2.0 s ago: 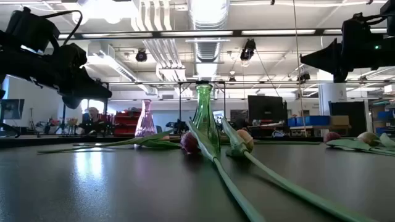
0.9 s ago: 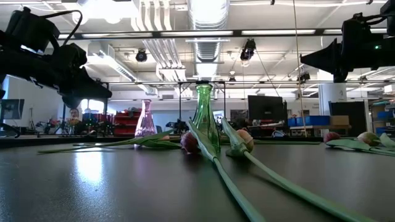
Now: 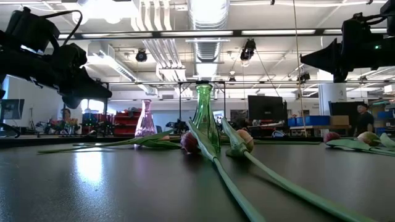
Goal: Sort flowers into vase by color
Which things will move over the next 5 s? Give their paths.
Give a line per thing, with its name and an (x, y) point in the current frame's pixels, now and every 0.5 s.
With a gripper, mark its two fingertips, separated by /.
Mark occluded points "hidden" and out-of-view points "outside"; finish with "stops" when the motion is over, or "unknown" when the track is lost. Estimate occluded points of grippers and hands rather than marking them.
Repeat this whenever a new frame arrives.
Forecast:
dark red tulip: (357, 145) (357, 145) (357, 145) (357, 145) (357, 145) (357, 145) (357, 145) (357, 145) (297, 109) (237, 72) (211, 39)
robot's left gripper: (110, 96)/(110, 96) (110, 96)/(110, 96) (110, 96)/(110, 96) (111, 96)/(111, 96) (112, 94)/(112, 94) (112, 102)/(112, 102) (112, 104)/(112, 104) (111, 105)/(111, 105) (114, 99)/(114, 99) (126, 53)/(126, 53) (128, 41)/(128, 41)
robot's right gripper: (298, 68)/(298, 68) (299, 66)/(299, 66) (298, 54)/(298, 54) (292, 85)/(292, 85) (309, 87)/(315, 91) (328, 97)/(340, 102) (358, 119)/(378, 120) (353, 144)/(370, 145) (329, 131)/(331, 132) (223, 57)/(223, 57) (200, 11)/(200, 11)

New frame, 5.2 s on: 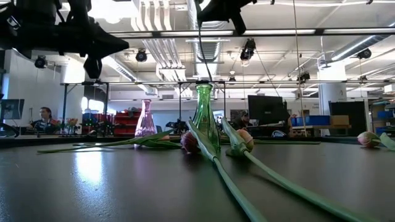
dark red tulip: (200, 26) (197, 41) (196, 55) (197, 66) (197, 73) stops
pink tulip: (123, 142) (123, 142) (123, 142) (123, 142) (123, 142) (123, 142) (128, 139) (139, 89) (147, 55) (152, 50) (152, 51)
robot's left gripper: (129, 47)/(129, 47) (132, 56)/(132, 56) (133, 66)/(133, 66) (125, 85)/(125, 85) (122, 102)/(122, 102) (124, 128)/(131, 123) (135, 144)/(141, 143) (152, 81)/(153, 81) (150, 39)/(150, 39) (156, 36)/(156, 36) (155, 39)/(155, 39)
robot's right gripper: (199, 20)/(199, 20) (193, 27)/(193, 28) (195, 41)/(197, 42) (201, 38)/(206, 44) (236, 25)/(239, 28) (254, 19)/(255, 19) stops

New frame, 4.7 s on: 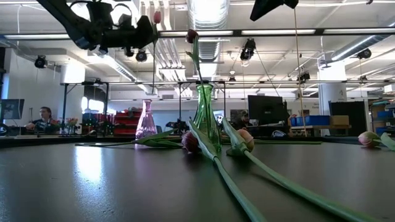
pink tulip: (154, 47) (151, 54) (149, 64) (152, 79) (153, 85) stops
dark red tulip: (267, 141) (267, 141) (267, 141) (267, 141) (267, 141) (267, 141) (267, 141) (267, 141) (256, 104) (243, 62) (225, 14)
robot's left gripper: (157, 36)/(157, 36) (154, 44)/(154, 44) (152, 55)/(153, 54) (151, 67)/(154, 64) (137, 62)/(140, 59) (115, 47)/(117, 41) (112, 46)/(113, 41) (111, 48)/(113, 42) (112, 48)/(113, 43) (113, 51)/(115, 46) (113, 52)/(115, 47)
robot's right gripper: (253, 21)/(254, 21) (253, 21)/(254, 21) (251, 19)/(251, 19) (249, 18)/(252, 20) (249, 31)/(251, 34) (252, 89)/(253, 91) (251, 127)/(252, 129) (251, 139)/(252, 140) (247, 113)/(247, 113) (237, 43)/(237, 43) outside

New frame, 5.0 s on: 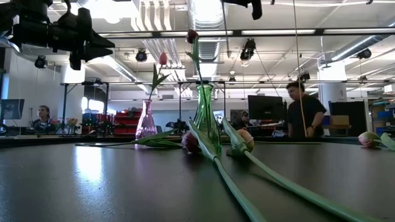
dark red tulip: (225, 14) (216, 24) (208, 34) (203, 42) (201, 48) (197, 63) stops
robot's left gripper: (113, 52)/(115, 47) (113, 53)/(115, 48) (113, 54)/(115, 49) (113, 54)/(115, 49) (113, 54)/(115, 49) (113, 54)/(115, 50) (116, 49)/(116, 49) (118, 58)/(118, 58) (120, 58)/(120, 58) (120, 59)/(120, 59) (122, 65)/(122, 65)
robot's right gripper: outside outside (206, 20)/(206, 21) (200, 31)/(200, 32) (197, 31)/(201, 36) (200, 24)/(205, 30) outside (261, 16)/(261, 16) (260, 81)/(261, 82) (330, 76)/(333, 78) (370, 119)/(387, 117)

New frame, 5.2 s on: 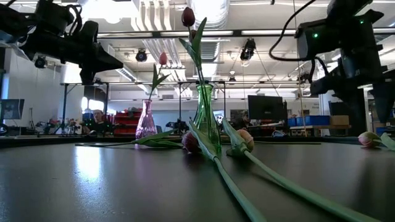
pale pink and green tulip: (384, 142) (384, 142) (384, 142) (384, 142) (372, 143) (365, 144) (365, 144) (365, 144) (365, 144) (365, 144) (331, 121)
robot's right gripper: (369, 124)/(389, 121) (382, 125)/(388, 121) (379, 131)/outside (391, 145)/outside (378, 146)/(386, 145) (307, 90)/(307, 90) (324, 79)/(328, 79) (354, 116)/(372, 115) (366, 141)/(379, 141) (360, 148)/(369, 148) (319, 121)/(319, 121)

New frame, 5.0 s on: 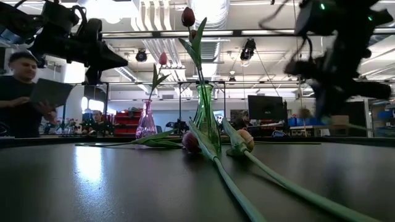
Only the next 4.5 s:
pale pink and green tulip: (331, 121) (296, 72) hidden hidden (156, 2) (157, 6) (156, 7) (154, 9) (142, 20) (139, 38)
robot's left gripper: (127, 63)/(127, 63) (132, 30)/(132, 30) (142, 7)/(141, 4) (150, 0)/outside outside outside outside outside (144, 7)/(144, 7) (139, 34)/(139, 34)
robot's right gripper: (319, 121)/(319, 121) (255, 23)/(255, 23) outside outside outside outside outside outside outside outside

